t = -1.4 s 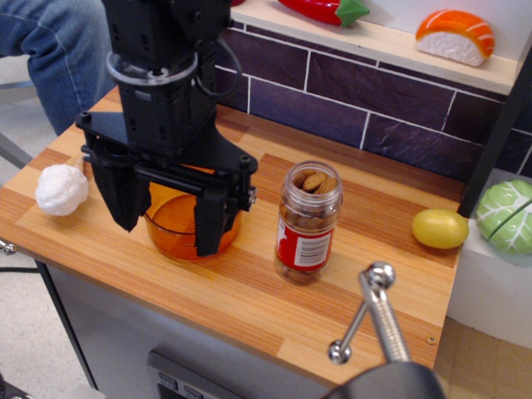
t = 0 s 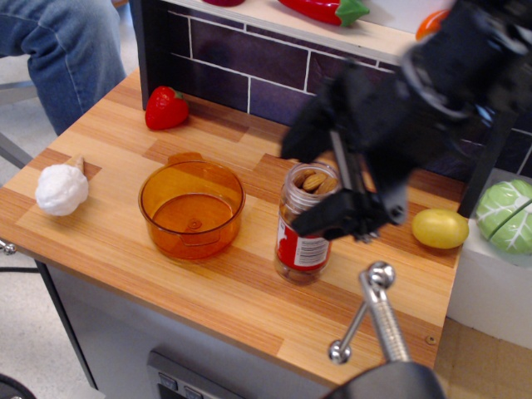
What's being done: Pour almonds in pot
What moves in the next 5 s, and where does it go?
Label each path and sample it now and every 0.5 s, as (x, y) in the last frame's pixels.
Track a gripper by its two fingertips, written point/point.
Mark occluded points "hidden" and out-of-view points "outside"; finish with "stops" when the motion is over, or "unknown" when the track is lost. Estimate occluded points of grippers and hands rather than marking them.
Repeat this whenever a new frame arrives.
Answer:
clear almond jar with red label: (307, 223) (307, 223) (307, 223) (302, 225) (297, 217) (294, 207) (279, 160) (259, 135) (243, 122) (235, 118) (235, 120)
brown almond: (314, 181) (314, 181) (314, 181) (310, 183) (299, 176) (287, 167) (246, 132) (197, 147) (186, 188) (185, 203) (185, 207)
brown almond: (327, 186) (327, 186) (327, 186) (322, 188) (310, 180) (297, 169) (254, 129) (212, 124) (196, 190) (206, 216) (221, 210)
brown almond: (300, 180) (300, 180) (300, 180) (296, 181) (285, 176) (274, 170) (240, 141) (209, 138) (205, 136) (203, 143) (193, 175)
black robot gripper: (284, 154)/(294, 226) (335, 171)/(325, 236) (341, 190)/(326, 244) (323, 203)/(303, 255) (313, 194)/(291, 247) (306, 181)/(285, 234) (295, 144)/(283, 186) (274, 125)/(273, 161) (239, 114)/(267, 147) (221, 111)/(262, 142) (219, 111)/(261, 140)

